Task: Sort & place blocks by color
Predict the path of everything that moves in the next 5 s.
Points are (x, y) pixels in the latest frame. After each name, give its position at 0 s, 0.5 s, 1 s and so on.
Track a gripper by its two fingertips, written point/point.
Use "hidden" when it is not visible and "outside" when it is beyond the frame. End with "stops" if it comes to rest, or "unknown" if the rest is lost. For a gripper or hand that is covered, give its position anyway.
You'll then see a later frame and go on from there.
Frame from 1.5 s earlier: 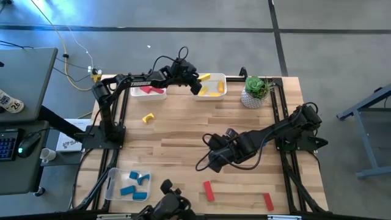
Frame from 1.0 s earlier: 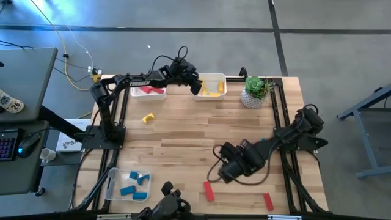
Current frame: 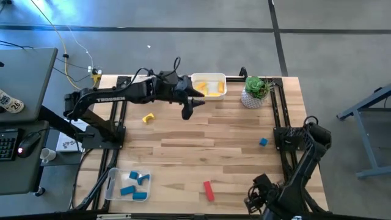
red rectangular block: hidden hidden hidden hidden hidden hidden (249, 185) (233, 169) (220, 150) (207, 145) (204, 141)
robot's left gripper: (204, 97)/(205, 103) (206, 114)/(206, 121) (207, 118)/(207, 126) (207, 118)/(207, 125) (208, 117)/(208, 124) (208, 117)/(209, 124) (207, 117)/(208, 123) (203, 122)/(204, 127) (199, 126)/(201, 130) (196, 131)/(198, 134) (194, 136)/(196, 140)
robot's right gripper: (256, 196)/(263, 192) (263, 205)/(271, 201) (266, 206)/(274, 202) (267, 207)/(275, 204) (266, 209)/(273, 207) (265, 208)/(267, 207) (250, 196)/(252, 195) (237, 174)/(239, 172) (226, 153)/(227, 151) (213, 147)/(214, 145) (206, 142)/(207, 140)

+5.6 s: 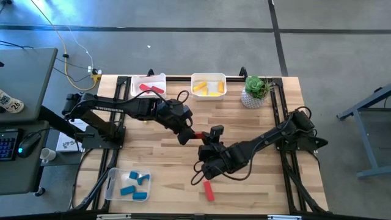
red rectangular block: (200, 136) (199, 135) (198, 134) hidden hidden hidden hidden (156, 83) stops
robot's left gripper: (195, 134)/(197, 138) (194, 135)/(196, 138) (194, 133)/(194, 134) (189, 129)/(190, 130) (171, 102)/(172, 103) (156, 83)/(157, 83) (149, 82)/(150, 83) (145, 82)/(149, 85) (145, 90)/(148, 93) (142, 104)/(145, 107) (143, 113)/(146, 116)
robot's right gripper: (202, 136)/(203, 134) (202, 135)/(203, 133) (202, 135)/(203, 133) (204, 140)/(206, 133) (212, 149)/(215, 142) (212, 153)/(217, 146) (214, 154)/(219, 148) (221, 151)/(226, 144) (223, 149)/(228, 143) (223, 152)/(228, 146) (223, 152)/(228, 146)

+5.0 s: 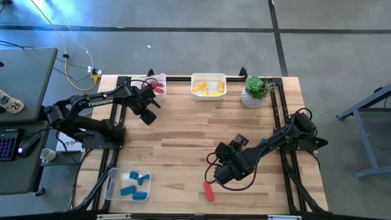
yellow arch block: hidden hidden hidden hidden hidden (171, 142) (173, 157) (175, 167) (176, 170) stops
robot's left gripper: (143, 113)/(146, 116) (145, 116)/(148, 118) (145, 118)/(148, 121) (149, 123)/(149, 123) (158, 131)/(158, 131) (173, 141)/(173, 141) (176, 157)/(176, 157) (177, 168)/(177, 168) (178, 170)/(178, 170) stops
robot's right gripper: (223, 152)/(228, 146) (223, 152)/(228, 145) (223, 151)/(227, 145) (221, 152)/(225, 145) (214, 157)/(215, 149) (202, 164)/(201, 156) (190, 172)/(188, 164) (185, 176)/(181, 168) (182, 175)/(178, 167) stops

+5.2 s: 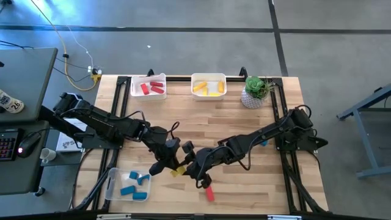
yellow arch block: (178, 171) (184, 160) hidden hidden hidden (213, 86) stops
robot's left gripper: (181, 168)/(180, 169) (184, 158)/(183, 164) (185, 142)/(184, 148) (187, 125)/(187, 132) stops
robot's right gripper: (181, 172)/(178, 168) (184, 163)/(183, 158) (192, 142)/(191, 138) (196, 111)/(197, 107) (207, 86)/(209, 83) (212, 82)/(216, 78) (227, 97)/(232, 91) (237, 109)/(240, 102) (248, 122)/(252, 115) (254, 133)/(259, 127) (262, 142)/(267, 136)

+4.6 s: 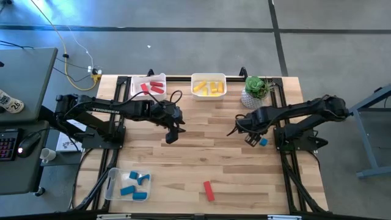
blue cube: (263, 142) (263, 142) hidden hidden hidden hidden (216, 148) (208, 146) (205, 141) (205, 139) (204, 137)
robot's left gripper: (185, 125)/(185, 131) (185, 125)/(185, 131) (185, 124)/(185, 131) (185, 124)/(186, 131) (186, 124)/(186, 131) (190, 133)/(189, 140) (195, 136)/(193, 144) (197, 136)/(196, 144) (201, 137)/(200, 144) (202, 132)/(202, 140) (202, 131)/(202, 139)
robot's right gripper: (256, 135)/(261, 129) (262, 142)/(267, 136) (261, 143)/(266, 137) (263, 145)/(267, 140) (256, 145)/(258, 143) (233, 149)/(235, 146) (214, 151)/(215, 148) (207, 149)/(208, 147) (204, 144)/(205, 142) (203, 142)/(204, 140) (204, 141)/(204, 138)

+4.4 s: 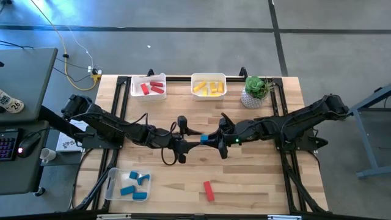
blue cube: (205, 139) (204, 137) (204, 135) (204, 134) (204, 135) (194, 148) (180, 161) (164, 171) (146, 181) (131, 188) (132, 189)
robot's left gripper: (202, 135)/(202, 142) (202, 131)/(202, 138) (204, 133)/(204, 141) (204, 132)/(204, 138) (204, 135)/(204, 139) (195, 145)/(195, 149) (183, 160)/(182, 165) (163, 168)/(162, 173) (140, 176)/(139, 181) (126, 185)/(126, 190) (121, 182)/(123, 190)
robot's right gripper: (203, 142)/(204, 140) (204, 141)/(204, 139) (203, 136)/(204, 134) (202, 135)/(203, 133) (202, 136)/(204, 131) (202, 137)/(204, 132) (203, 140)/(205, 134) (203, 143)/(204, 136) (206, 153)/(205, 146) (202, 161)/(201, 153) (200, 175)/(201, 167)

